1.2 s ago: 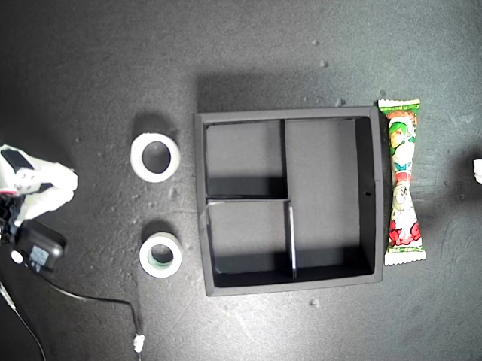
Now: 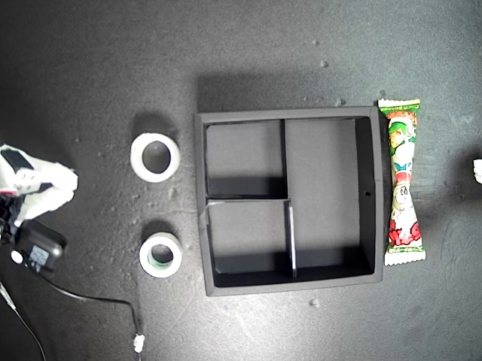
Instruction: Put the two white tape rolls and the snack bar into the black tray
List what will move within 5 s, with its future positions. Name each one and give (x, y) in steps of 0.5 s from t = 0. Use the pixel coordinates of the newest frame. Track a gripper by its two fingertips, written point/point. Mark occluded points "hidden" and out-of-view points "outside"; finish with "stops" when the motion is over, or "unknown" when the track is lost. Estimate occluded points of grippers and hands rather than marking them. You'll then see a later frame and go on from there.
white tape roll: (155, 157) (155, 157) (155, 157) (155, 157) (155, 157) (155, 157) (146, 152) (186, 146) (223, 148) (232, 164) (236, 174)
colorful wrapped snack bar: (403, 182) (403, 182) (403, 182) (403, 182) (403, 182) (403, 182) (403, 182) (403, 182) (403, 182) (403, 182) (412, 174)
robot's left gripper: (63, 187)/(63, 187) (63, 187)/(63, 187) (66, 173)/(66, 172) (98, 195)/(105, 178) (125, 205)/(140, 189) (140, 184)/(155, 167) (136, 169)/(140, 165) (166, 165)/(168, 163) (216, 158)/(217, 156) (215, 177)/(217, 176) (213, 186)/(227, 173)
robot's right gripper: (479, 177)/(479, 177) (479, 177)/(479, 177) (480, 159)/(480, 159) (455, 153)/(455, 153) (447, 162)/(447, 162) (442, 187)/(442, 182) (449, 183)/(452, 158) (469, 177)/(473, 140) (449, 223)/(430, 205) (428, 204)/(403, 190) (411, 189)/(405, 185)

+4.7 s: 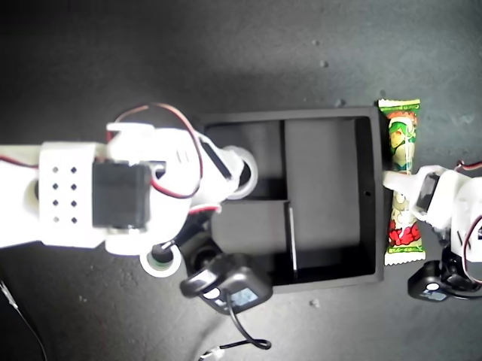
white tape roll: (161, 255) hidden (161, 255) (161, 255) (161, 255) (158, 254) (159, 255) (199, 262) (244, 261) (253, 250) (256, 246)
colorful wrapped snack bar: (403, 182) (419, 168) (438, 163) (361, 186) (333, 183) (313, 182) (307, 183) stops
robot's left gripper: (214, 184)/(223, 176) (199, 205)/(213, 192) (124, 310)/(136, 300) (138, 304)/(149, 294) (145, 288)/(155, 277) (151, 280)/(161, 269) (148, 267)/(152, 261) (163, 272)/(165, 270) (226, 276)/(228, 275) (226, 288)/(249, 269) (103, 219)/(103, 219)
robot's right gripper: (421, 199)/(394, 185) (414, 176)/(412, 174) (432, 166)/(431, 163) (356, 191)/(355, 191) (316, 197)/(314, 197) (324, 183)/(307, 181) (331, 193)/(324, 190) (411, 174)/(411, 174) (444, 176)/(444, 176) (465, 182)/(465, 182) outside

